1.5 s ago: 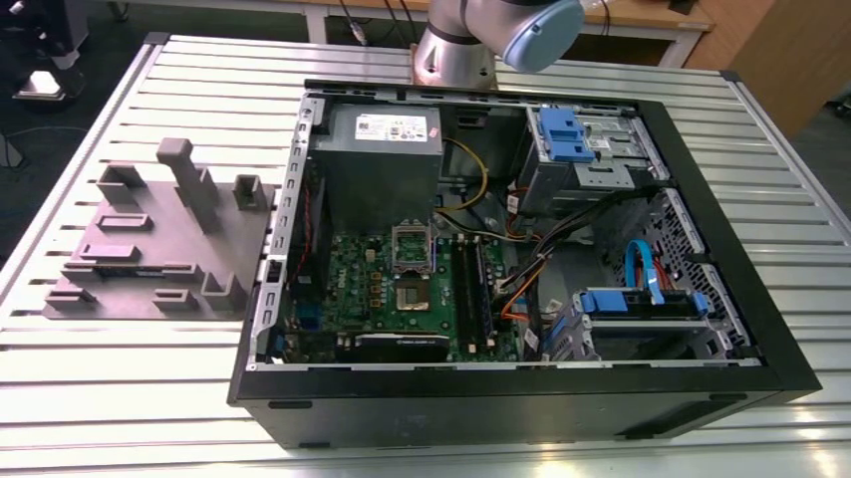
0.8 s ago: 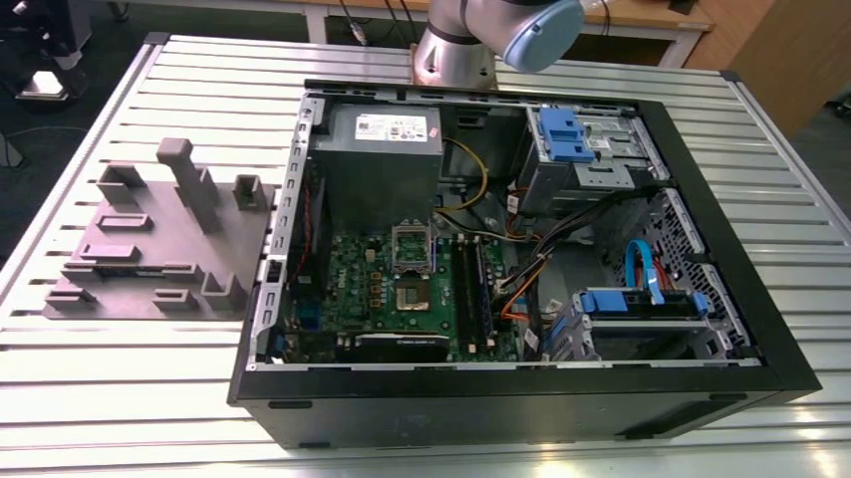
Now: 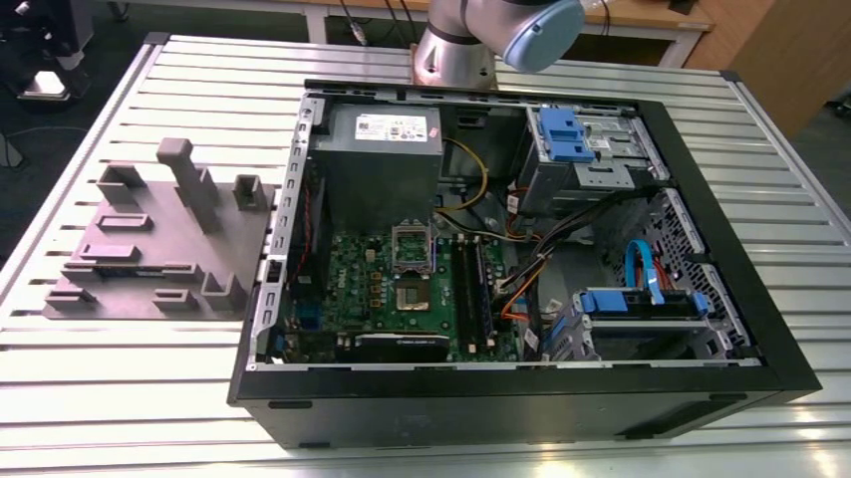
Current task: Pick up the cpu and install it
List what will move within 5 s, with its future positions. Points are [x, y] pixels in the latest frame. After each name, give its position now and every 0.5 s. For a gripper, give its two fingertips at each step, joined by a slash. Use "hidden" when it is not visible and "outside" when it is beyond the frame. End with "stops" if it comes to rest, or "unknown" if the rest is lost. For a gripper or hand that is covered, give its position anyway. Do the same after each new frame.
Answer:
silver CPU chip: [47, 85] [49, 85] [51, 85] [53, 85] [55, 85] [57, 85] [58, 85] stops

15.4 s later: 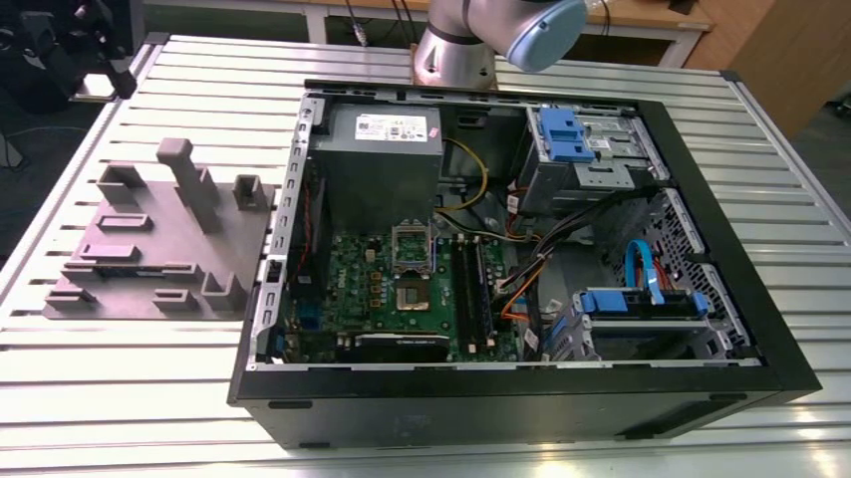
silver CPU chip: [96, 86] [97, 86] [99, 86] [100, 86] [102, 86] [103, 86] [104, 86] [106, 86] [108, 86] stops
gripper: [122, 95]/[76, 93] [124, 95]/[78, 93] [125, 95]/[79, 93] [126, 95]/[80, 93] [127, 95]/[81, 93] [128, 95]/[82, 94] [129, 95]/[83, 94] [130, 95]/[85, 94] [131, 95]/[86, 94] [133, 95]/[87, 94] [141, 96]/[96, 94]

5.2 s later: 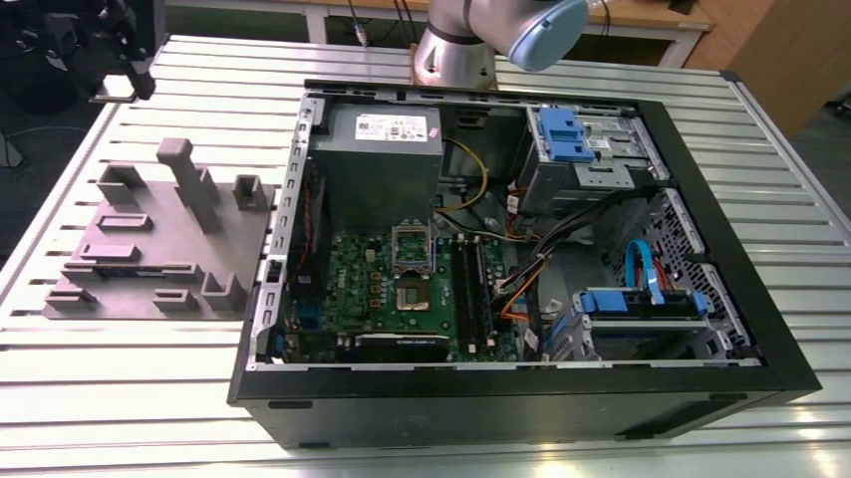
silver CPU chip: [116, 86] [121, 86] [125, 86] [127, 86] [130, 86] [133, 86] [136, 86] [137, 86] [140, 86] stops
gripper: [142, 96]/[96, 94] [149, 96]/[103, 94] [151, 96]/[106, 95] [152, 96]/[107, 95] [155, 96]/[110, 95] [158, 96]/[113, 95] [162, 96]/[116, 95] [163, 96]/[118, 95] [166, 97]/[120, 95] stops

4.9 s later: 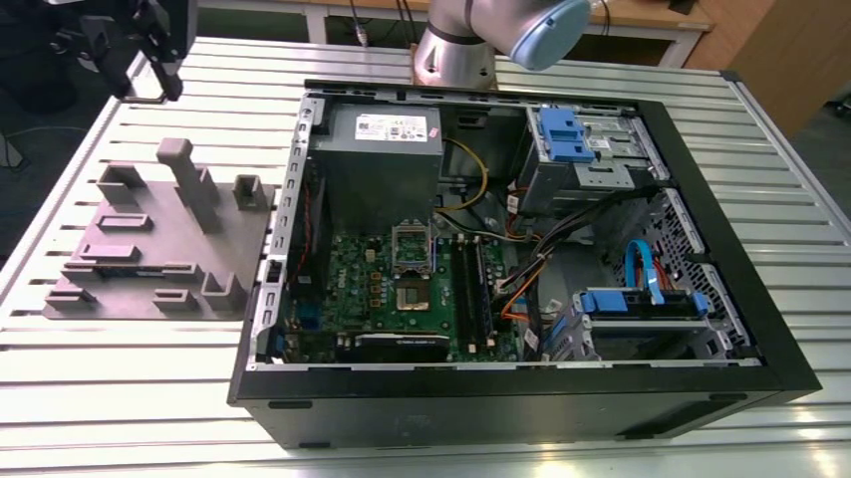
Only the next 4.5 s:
silver CPU chip: [145, 86] [149, 86] [151, 86] [153, 86] [155, 86] [157, 87] [159, 87] [162, 87] stops
gripper: [170, 97]/[125, 95] [175, 97]/[129, 95] [176, 97]/[131, 95] [177, 97]/[132, 95] [179, 97]/[134, 95] [182, 97]/[137, 96] [184, 97]/[139, 96] [187, 97]/[142, 96] stops

